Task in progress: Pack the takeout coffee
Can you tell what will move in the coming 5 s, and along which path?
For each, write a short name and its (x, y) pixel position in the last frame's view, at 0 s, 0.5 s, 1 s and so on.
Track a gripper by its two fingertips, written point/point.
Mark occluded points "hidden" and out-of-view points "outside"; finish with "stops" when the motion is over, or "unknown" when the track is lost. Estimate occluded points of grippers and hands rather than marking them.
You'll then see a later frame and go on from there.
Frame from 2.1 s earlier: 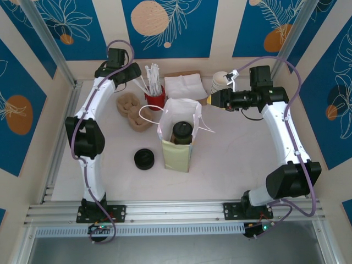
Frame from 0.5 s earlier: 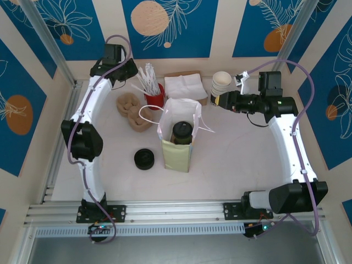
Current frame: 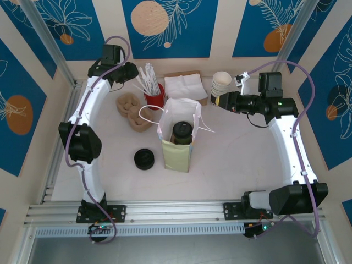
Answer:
white wrapped straw: (144, 91) (143, 91) (143, 91) (142, 88) (140, 83) (138, 79) (146, 92) (158, 108) (168, 123) (173, 128) hidden
robot's left gripper: (130, 74)/(135, 72) (129, 77)/(137, 73) (127, 82)/(134, 78) (129, 87)/(135, 84) (135, 84)/(136, 84) (129, 72)/(129, 72) (122, 65)/(123, 64) (135, 71)/(136, 71) (152, 104)/(154, 105) (166, 120)/(168, 121) (153, 111)/(164, 116)
robot's right gripper: (216, 101)/(219, 102) (217, 101)/(220, 102) (217, 102)/(220, 102) (216, 101)/(219, 102) (216, 100)/(219, 101) (216, 98)/(219, 99) (215, 96)/(218, 97) (215, 86)/(218, 88) (218, 64)/(222, 66) (211, 71)/(215, 73) (198, 72)/(203, 73)

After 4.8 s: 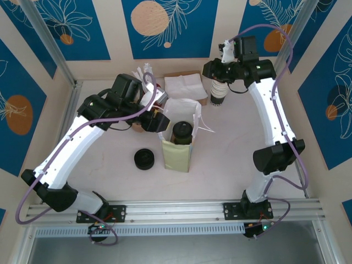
white paper napkin: (185, 87) (185, 87) (185, 87) (185, 87) (185, 87) (185, 87) (184, 87) (183, 87) (183, 87) (183, 83) (184, 70)
light green paper bag: (179, 134) (179, 134) (178, 134) (177, 134) (170, 133) stops
black lidded coffee cup: (182, 133) (182, 133) (181, 133) (181, 133) (172, 133) (169, 133) stops
robot's left gripper: (161, 117)/(169, 124) (150, 110)/(162, 112) (157, 114)/(167, 116) (158, 117)/(161, 117) (150, 121)/(152, 121) (143, 123)/(151, 122) (137, 120)/(150, 119) (139, 117)/(153, 117) (137, 119)/(149, 119) (134, 122)/(145, 122) (127, 123)/(139, 122)
robot's right gripper: (203, 72)/(207, 74) (192, 74)/(197, 74) (183, 78)/(188, 78) (183, 80)/(187, 80) (183, 80)/(188, 81) (182, 87)/(190, 87) (181, 89)/(192, 88) (180, 94)/(191, 91) (183, 93)/(188, 92) (184, 88)/(185, 88) (186, 65)/(186, 65)

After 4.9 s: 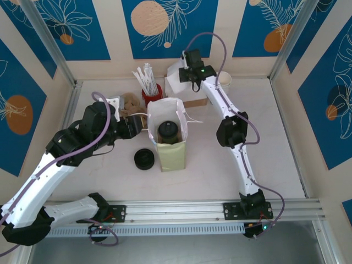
white paper napkin: (184, 76) (184, 53) (172, 78) (164, 114) (166, 119) (163, 121) (162, 122) (165, 124) (166, 126) stops
robot's left gripper: (128, 122)/(140, 121) (118, 129)/(131, 127) (102, 144)/(117, 142) (98, 152)/(111, 149) (94, 158)/(107, 154) (95, 159)/(108, 155) (97, 159)/(110, 156) (97, 159)/(110, 156) (97, 159)/(110, 156) (90, 142)/(114, 140) (85, 143)/(107, 140)
robot's right gripper: (185, 73)/(185, 73) (192, 51)/(192, 51) (180, 76)/(180, 76) (173, 112)/(173, 112) (176, 117)/(176, 117) (170, 120)/(170, 120) (171, 128)/(171, 128) (167, 125)/(173, 124) (161, 115)/(169, 114) (202, 111)/(217, 108) (226, 130)/(245, 132)

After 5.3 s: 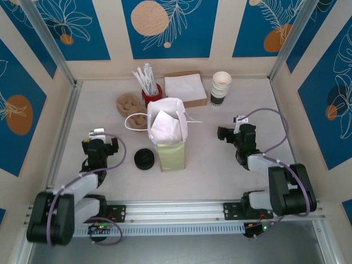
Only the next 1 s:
robot's left gripper: (91, 140)/(111, 137) (105, 127)/(124, 128) (107, 126)/(125, 128)

